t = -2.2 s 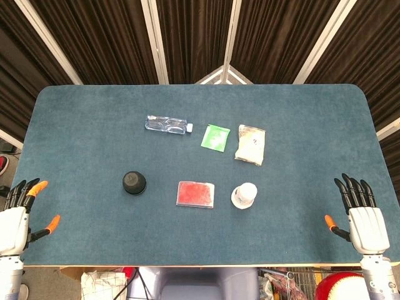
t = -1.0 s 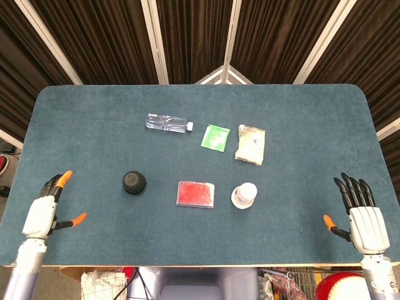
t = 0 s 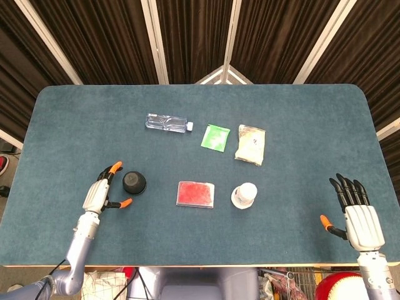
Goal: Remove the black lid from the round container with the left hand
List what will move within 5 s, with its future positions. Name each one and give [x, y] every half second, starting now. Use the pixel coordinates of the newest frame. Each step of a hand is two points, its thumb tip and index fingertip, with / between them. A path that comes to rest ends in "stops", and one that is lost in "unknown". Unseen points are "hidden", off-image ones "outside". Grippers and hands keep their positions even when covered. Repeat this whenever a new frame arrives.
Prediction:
black dome-shaped lid: [134, 182] [134, 182] [135, 182] [135, 179] [134, 173] [136, 169] [139, 170] [144, 171] [109, 176] [106, 174] [124, 186]
round black container base: [135, 184] [135, 184] [136, 184] [137, 182] [137, 175] [139, 171] [143, 171] [148, 172] [112, 177] [109, 175] [126, 186]
left robot hand: [131, 199]/[121, 163] [137, 199]/[127, 162] [138, 194]/[129, 161] [139, 192]/[130, 159] [139, 187]/[131, 154] [140, 185]/[135, 148] [144, 186]/[140, 148] [149, 187]/[146, 151] [115, 191]/[109, 158] [112, 190]/[106, 154] [127, 201]/[127, 167]
right robot hand: [321, 216]/[330, 178] [320, 216]/[328, 179] [319, 216]/[328, 179] [319, 216]/[327, 179] [318, 217]/[326, 180] [317, 217]/[325, 180] [317, 217]/[325, 180] [317, 218]/[326, 181] [314, 217]/[321, 181] stops

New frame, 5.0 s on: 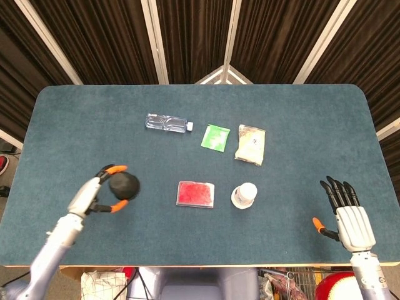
black dome-shaped lid: [124, 186] [110, 169] [117, 173] [133, 180] [143, 183] [146, 185] [144, 185] [144, 185] [144, 186] [146, 185] [154, 181]
round black container base: [126, 186] [115, 170] [121, 175] [135, 182] [145, 185] stops
left robot hand: [127, 201]/[127, 167] [117, 188]/[111, 146] [122, 189]/[118, 154] [136, 194]/[133, 165] [145, 197]/[144, 168] [147, 198]/[146, 170] [143, 197]/[142, 169] [140, 195]/[138, 163] [144, 195]/[141, 163] [147, 194]/[144, 161] [155, 191]/[152, 156]

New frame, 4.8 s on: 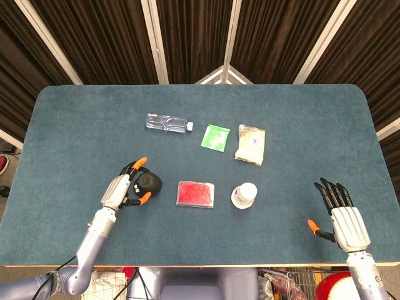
black dome-shaped lid: [149, 183] [161, 178] [163, 174] [165, 175] [164, 174] [164, 175] [162, 172] [166, 168] [170, 171] [171, 174] [171, 174]
left robot hand: [150, 193]/[146, 158] [162, 188]/[160, 153] [168, 183]/[164, 151] [169, 183]/[167, 152] [173, 183]/[172, 153] [171, 184]/[171, 155] [169, 179]/[168, 152] [173, 175]/[171, 149] [176, 178]/[175, 154] [176, 187]/[174, 149] [135, 189]/[132, 151]

